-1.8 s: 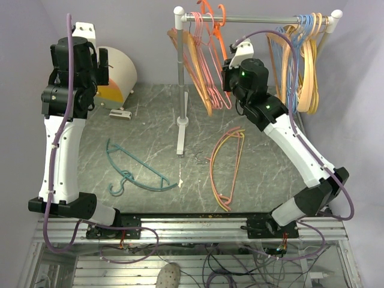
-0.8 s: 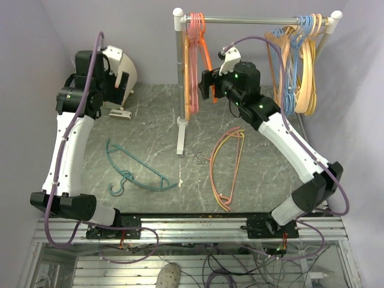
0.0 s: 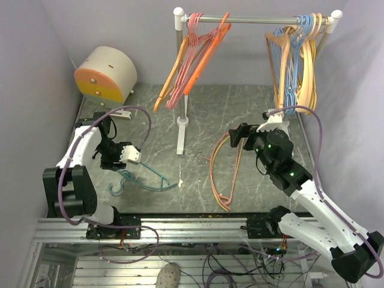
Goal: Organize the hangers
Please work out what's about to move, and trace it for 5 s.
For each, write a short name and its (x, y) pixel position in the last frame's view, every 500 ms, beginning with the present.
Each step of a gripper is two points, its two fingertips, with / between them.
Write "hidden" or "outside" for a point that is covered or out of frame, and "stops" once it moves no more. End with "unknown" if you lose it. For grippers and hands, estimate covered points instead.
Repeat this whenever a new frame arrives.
orange plastic hanger: (208, 54) (218, 55) (222, 55) (233, 54) (229, 54) (227, 56) (225, 56) (220, 56) (218, 58) stops
teal plastic hanger: (136, 170) (136, 170) (137, 169) (141, 168) (144, 171) (145, 172) (149, 172) (151, 172) (158, 166) (172, 165) (192, 159)
robot's left gripper: (121, 158)/(117, 171) (123, 164)/(119, 171) (123, 167)/(118, 175) (119, 167)/(119, 167) (126, 173)/(126, 173) (130, 172)/(130, 172) (133, 171)/(133, 171) (135, 171)/(135, 171) (147, 153)/(135, 170) (143, 93)/(143, 118) (111, 71)/(132, 86)
robot's right gripper: (230, 129)/(252, 128) (229, 133)/(250, 132) (223, 146)/(242, 144) (205, 164)/(223, 154) (182, 182)/(190, 161) (171, 185)/(177, 160) (168, 200)/(170, 176) (174, 183)/(177, 170) (179, 175)/(180, 173) (192, 184)/(193, 182) (209, 177)/(210, 176)

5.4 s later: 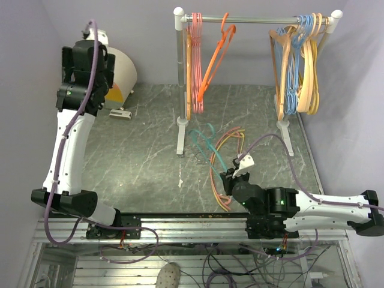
orange plastic hanger: (217, 56) (216, 56) (216, 56) (219, 56) (212, 54) (208, 55) (210, 57) (211, 57) (211, 57) (209, 57) (207, 58)
teal plastic hanger: (209, 149) (220, 112) (232, 74) (238, 47) (223, 46) (220, 52) (220, 56) (221, 56) (220, 56) (216, 56) (214, 57)
robot's left gripper: (71, 71)/(100, 75) (71, 69)/(100, 71) (72, 69)/(101, 72) (73, 71)/(101, 74) (74, 72)/(102, 75) (77, 73)/(104, 78) (83, 76)/(109, 82) (84, 81)/(110, 87) stops
robot's right gripper: (221, 173)/(222, 173) (242, 151)/(243, 152) (239, 102)/(241, 102) (237, 70)/(239, 70) (227, 68)/(229, 67) (216, 82)/(242, 76) (218, 157)/(237, 153) (208, 179)/(220, 176) (205, 177)/(215, 175) (208, 176)/(211, 175) (210, 175)/(211, 175)

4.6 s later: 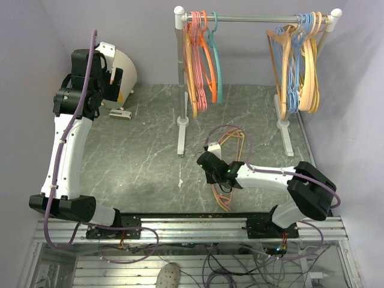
pink hanger with metal hook: (224, 166) (224, 166) (221, 156) (230, 161) (226, 172) (226, 172) (226, 172) (232, 152) (240, 129) (237, 103) (234, 76)
robot's right gripper: (208, 176)/(211, 175) (210, 175)/(211, 175) (211, 161)/(212, 161) (220, 162)/(221, 162) (214, 185)/(215, 185) (213, 184)/(216, 183) (215, 183)/(216, 183) (220, 163)/(221, 163) (231, 135)/(232, 135) (233, 97)/(233, 97) (229, 80)/(229, 80)

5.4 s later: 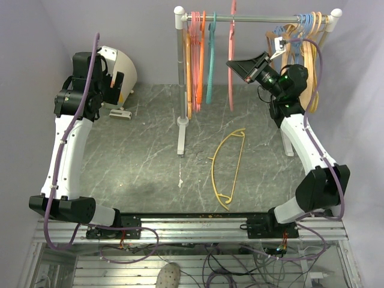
pink hanger with metal hook: (232, 52) (228, 49) (224, 48) (216, 50) (211, 58) (210, 64) (209, 64) (212, 65) stops
robot's left gripper: (85, 86)/(111, 93) (84, 87)/(110, 94) (84, 88)/(110, 95) (84, 88)/(110, 95) (84, 88)/(110, 95) (80, 90)/(107, 96) (79, 92)/(105, 98) (81, 92)/(107, 98) stops
robot's right gripper: (228, 62)/(228, 62) (224, 56)/(225, 56) (220, 54)/(221, 54) (209, 56)/(209, 56) (206, 55)/(210, 58) (215, 81)/(228, 75) (208, 159)/(225, 157) (204, 172)/(223, 171) (209, 175)/(217, 174) (208, 171)/(208, 171) (217, 163)/(218, 163)

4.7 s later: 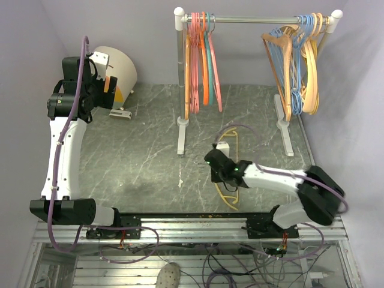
yellow hanger with metal hook: (225, 167) (231, 159) (233, 152) (237, 125) (241, 96) (242, 74) (240, 64) (236, 61) (232, 60) (219, 60) (211, 62)
robot's right gripper: (213, 175)/(214, 175) (222, 163)/(223, 163) (229, 156)/(229, 156) (237, 137)/(238, 137) (234, 117)/(234, 117) (242, 79)/(241, 79) (238, 54)/(238, 55) (238, 53)/(238, 54) (230, 49)/(229, 49) (218, 48)/(218, 49) (217, 41)/(223, 55)

